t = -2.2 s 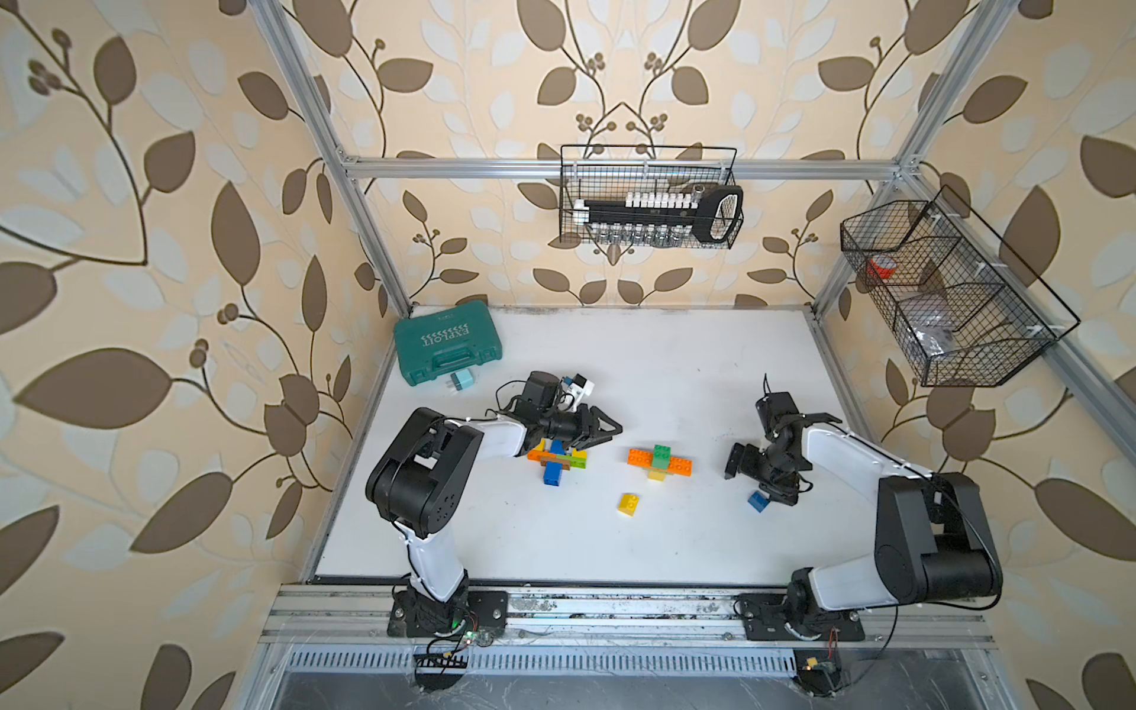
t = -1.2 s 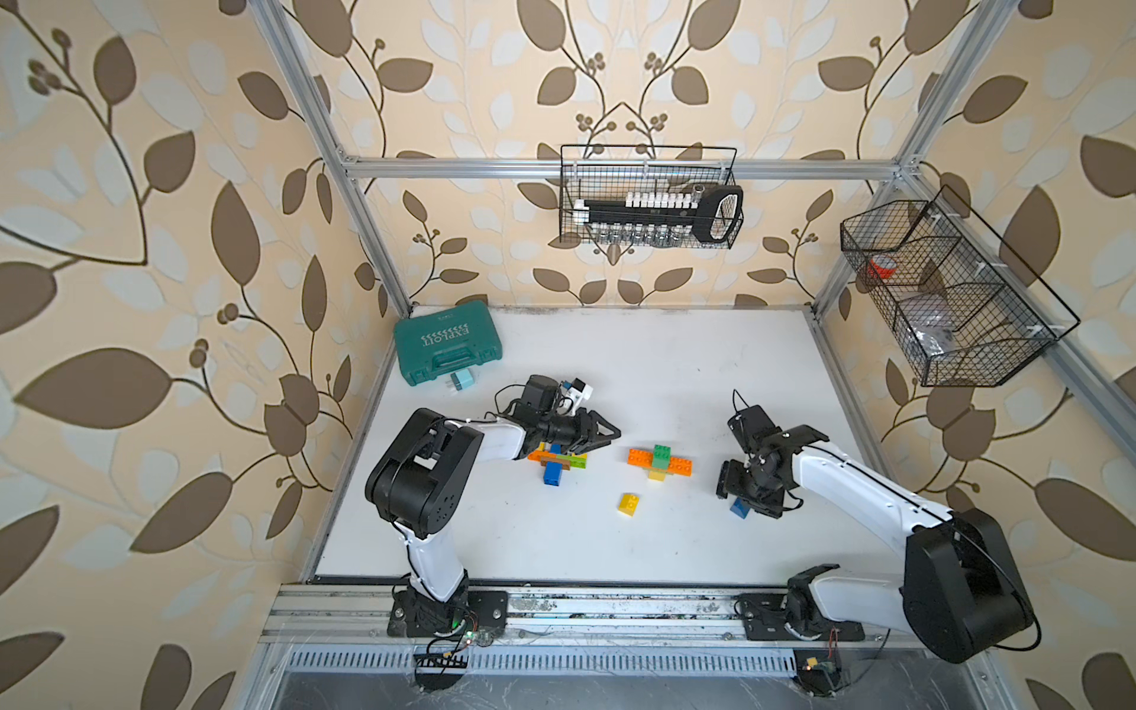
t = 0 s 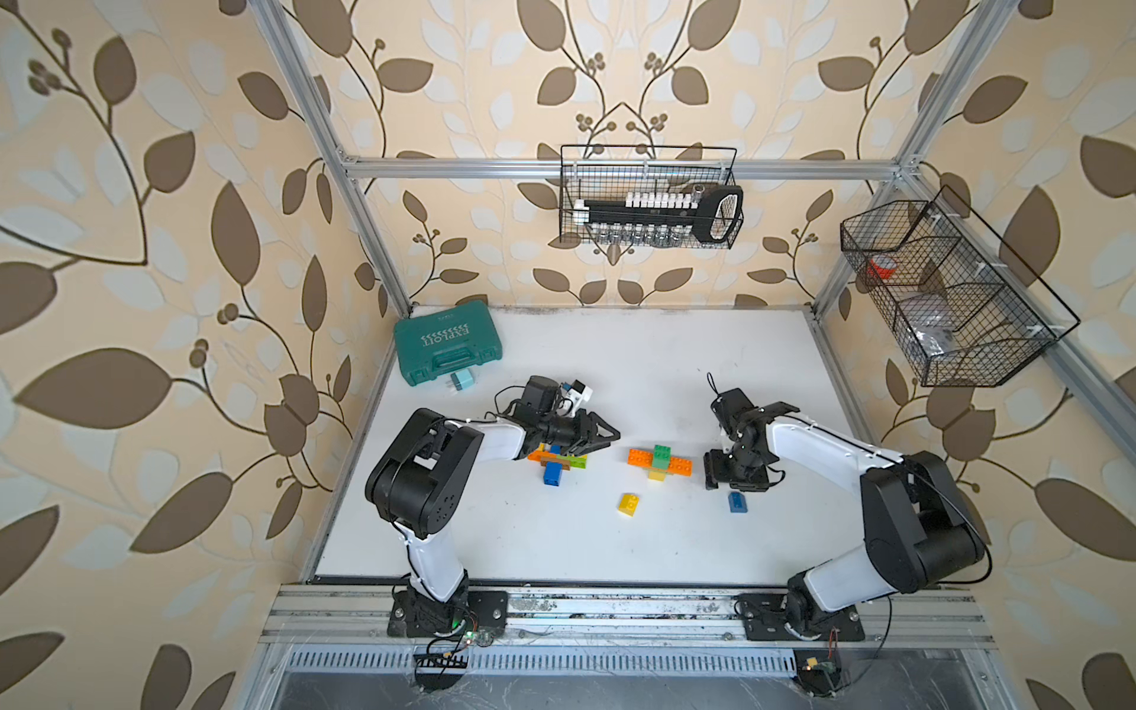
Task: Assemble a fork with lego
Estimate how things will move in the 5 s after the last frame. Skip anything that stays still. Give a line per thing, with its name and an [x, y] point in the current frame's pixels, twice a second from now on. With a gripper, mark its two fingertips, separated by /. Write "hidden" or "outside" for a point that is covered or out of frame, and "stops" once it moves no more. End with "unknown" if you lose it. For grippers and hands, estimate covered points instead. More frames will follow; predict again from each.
small blue lego brick: [737, 502] [731, 522] [727, 526] [725, 526] [718, 502] [707, 462] [696, 451] [691, 457] stops
robot's left gripper: [610, 443]/[619, 436] [610, 443]/[619, 436] [610, 443]/[619, 436] [611, 443]/[619, 436] [610, 445]/[619, 438] [613, 446]/[623, 438] [628, 460]/[639, 451] [639, 467]/[650, 458] [643, 465]/[651, 458] stops
robot's right gripper: [708, 487]/[740, 490] [707, 509]/[740, 516] [713, 522]/[740, 526] [718, 525]/[737, 525] [712, 512]/[726, 511] [702, 455]/[714, 450] [688, 449]/[695, 439] [685, 461]/[689, 449] [685, 466]/[687, 455] stops

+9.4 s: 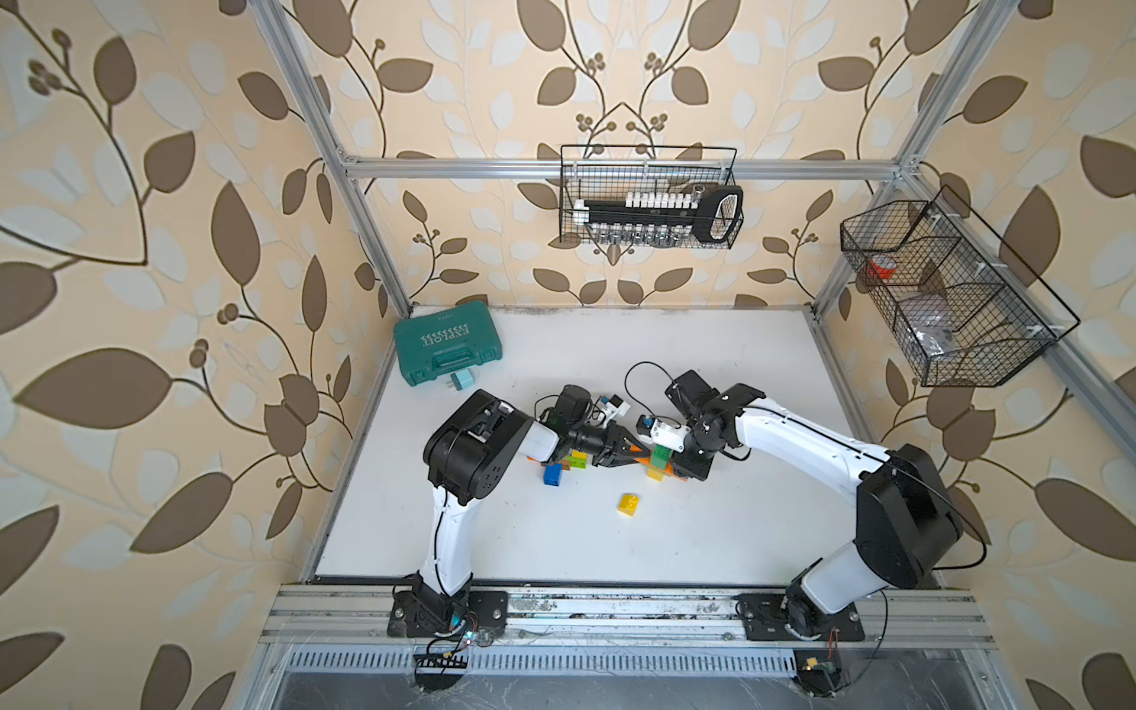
robot's left gripper: [644, 460]/[649, 455] [641, 463]/[648, 456] [639, 464]/[648, 456] [636, 465]/[647, 455] [635, 463]/[646, 453] [620, 447]/[633, 442] [606, 455]/[621, 475] [614, 483]/[615, 512] [626, 491]/[623, 517] stops
robot's right gripper: [676, 473]/[680, 462] [675, 474]/[679, 463] [668, 478]/[676, 461] [668, 477]/[677, 457] [667, 475]/[677, 454] [672, 457]/[696, 421] [685, 431]/[723, 409] [689, 433]/[725, 424] [693, 437]/[723, 441] stops

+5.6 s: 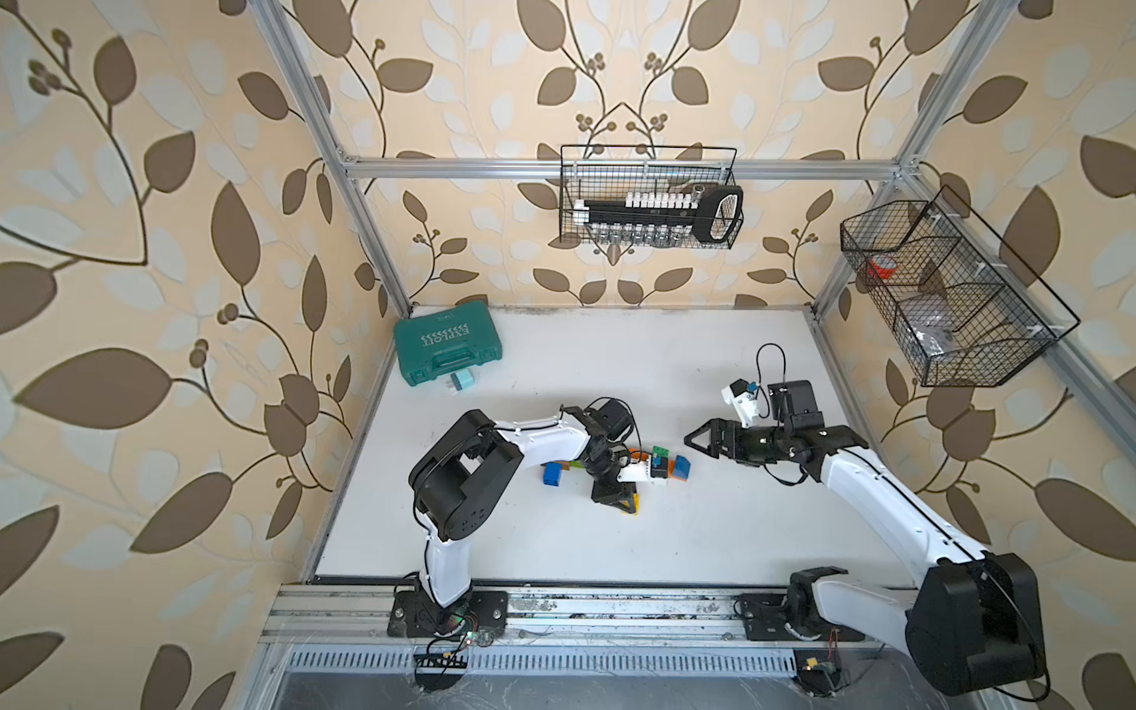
small yellow lego brick: [632, 502] [623, 499] [618, 485] [614, 476] [615, 468] [617, 459] [619, 456] [619, 456] [620, 456] [624, 453] [633, 454]
robot's left gripper: [634, 499]/[633, 512] [624, 495]/[623, 509] [617, 480]/[618, 493] [613, 471]/[615, 485] [611, 468]/[613, 482] [616, 455]/[618, 469] [620, 449]/[622, 463] [620, 451]/[622, 465] [620, 452]/[623, 465] [624, 448]/[626, 462] [634, 455]/[634, 468]
robot's right gripper: [686, 441]/[714, 447] [690, 464]/[709, 473] [683, 486]/[691, 490] [679, 483]/[688, 487] [684, 476]/[701, 483] [681, 455]/[700, 468] [677, 447]/[687, 461] [676, 452]/[684, 465] stops

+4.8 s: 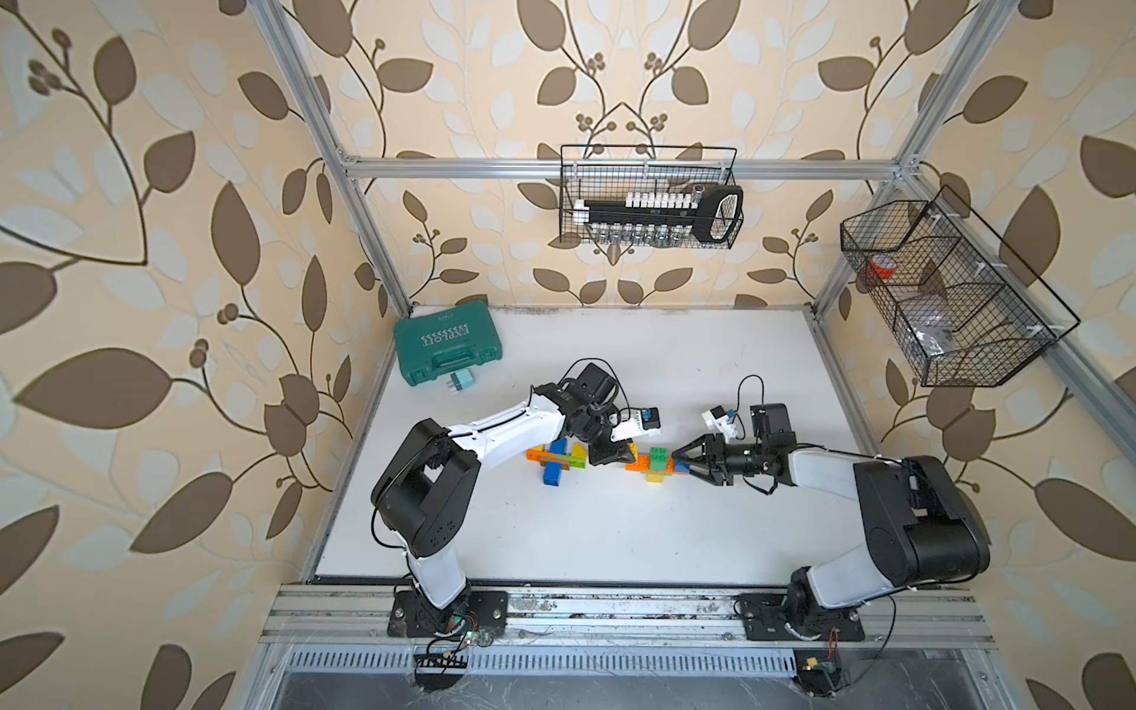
robot's left gripper: [632, 448]/[633, 461] [637, 454]/[636, 467] [638, 453]/[636, 466] [637, 454]/[635, 467] [637, 455]/[636, 468] [637, 455]/[636, 468] [628, 459]/[628, 476] [628, 455]/[629, 473] [603, 424]/[612, 444] [569, 418]/[587, 428] [564, 417]/[583, 424]
robot's right gripper: [674, 456]/[680, 467] [673, 457]/[680, 468] [673, 458]/[679, 468] [673, 458]/[679, 469] [673, 458]/[679, 468] [673, 457]/[678, 467] [673, 459]/[679, 470] [674, 454]/[684, 468] [684, 443]/[705, 445] [671, 464]/[686, 439] [656, 476]/[663, 447]

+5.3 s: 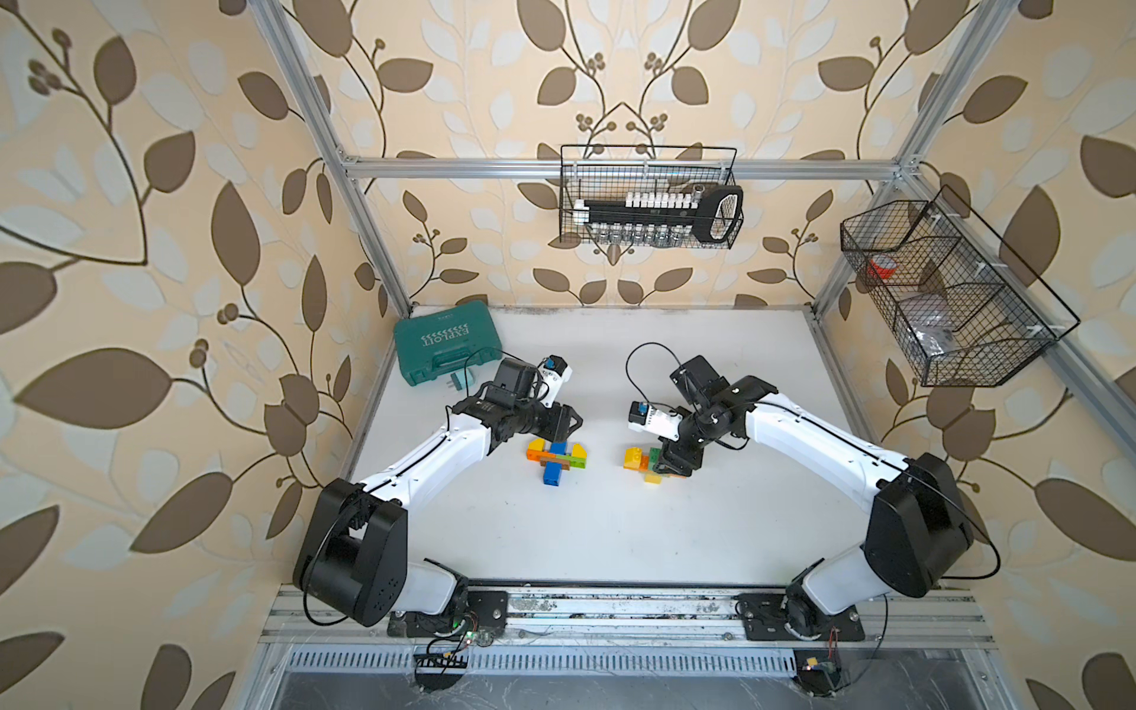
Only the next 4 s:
small blue lego brick: [680, 465] [679, 468] [675, 476] [670, 491] stops
small yellow lego brick: [634, 456] [633, 455] [631, 455] [626, 472] stops
orange, green and yellow lego assembly: [655, 465] [654, 466] [650, 473] [645, 493] stops
robot's left gripper: [563, 416]/[581, 423] [562, 417]/[578, 423] [559, 418]/[574, 423] [554, 419]/[571, 423] [535, 412]/[555, 413] [462, 417]/[499, 405] [453, 425]/[492, 417] [468, 417]/[508, 415] [468, 416]/[507, 414]
robot's right gripper: [655, 470]/[662, 441] [653, 469]/[658, 452] [651, 467]/[654, 457] [647, 479]/[650, 469] [652, 454]/[660, 444] [703, 415]/[740, 406] [744, 404]/[789, 409] stops

